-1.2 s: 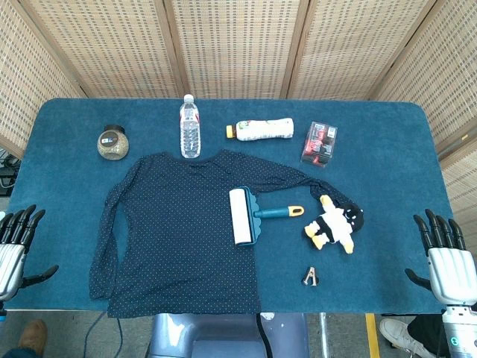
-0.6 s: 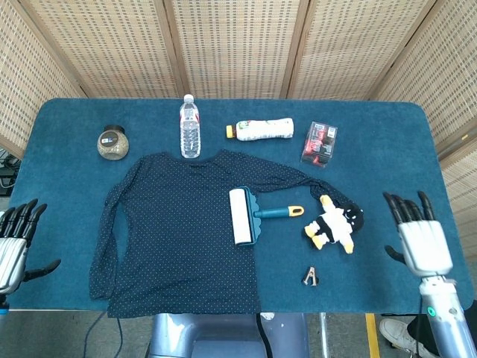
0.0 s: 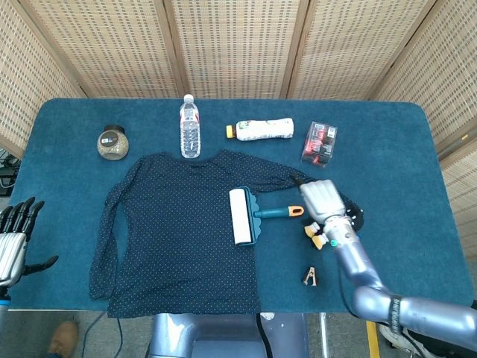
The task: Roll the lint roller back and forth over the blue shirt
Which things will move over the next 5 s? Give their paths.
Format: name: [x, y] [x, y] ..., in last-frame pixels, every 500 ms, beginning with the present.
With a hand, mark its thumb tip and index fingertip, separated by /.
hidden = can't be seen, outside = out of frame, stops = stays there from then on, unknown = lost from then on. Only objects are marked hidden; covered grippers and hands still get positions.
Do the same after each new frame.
lint roller with teal handle: [253, 216] [253, 216] [253, 216] [253, 216] [247, 214] [224, 213] [208, 220] [225, 216] [260, 200] [218, 224] [214, 225]
left robot hand: [58, 256]/[44, 201] [58, 255]/[44, 200] [57, 254]/[43, 199] [57, 254]/[43, 199] [56, 253]/[41, 199] [54, 252]/[37, 197] [52, 251]/[35, 196] [53, 251]/[36, 196] [54, 251]/[38, 197] [51, 251]/[34, 196] [50, 251]/[32, 196]
right robot hand: [298, 207]/[290, 176] [282, 214]/[276, 187] [280, 217]/[274, 196] [276, 216]/[273, 202] [268, 212]/[268, 202] [242, 210]/[241, 199] [220, 214]/[219, 203] [234, 209]/[234, 199] [268, 194]/[269, 184] [226, 219]/[226, 208] [222, 220]/[222, 209]

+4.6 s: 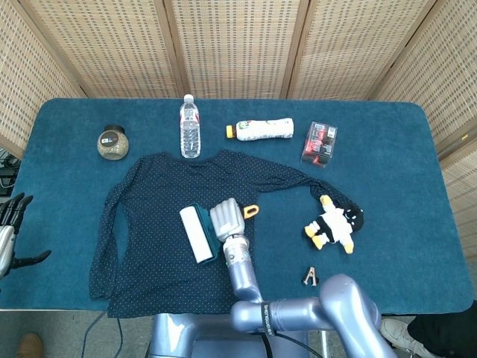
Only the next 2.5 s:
lint roller with teal handle: [208, 230] [216, 224] [260, 204] [255, 207] stops
left robot hand: [51, 251]/[33, 196] [50, 251]/[31, 195] [54, 252]/[37, 198] [53, 253]/[36, 198] [51, 257]/[34, 201] [50, 261]/[33, 204]
right robot hand: [216, 225]/[216, 214] [224, 219]/[224, 208] [268, 199]/[269, 189] [265, 201]/[263, 170] [316, 226]/[315, 184] [367, 251]/[366, 198]

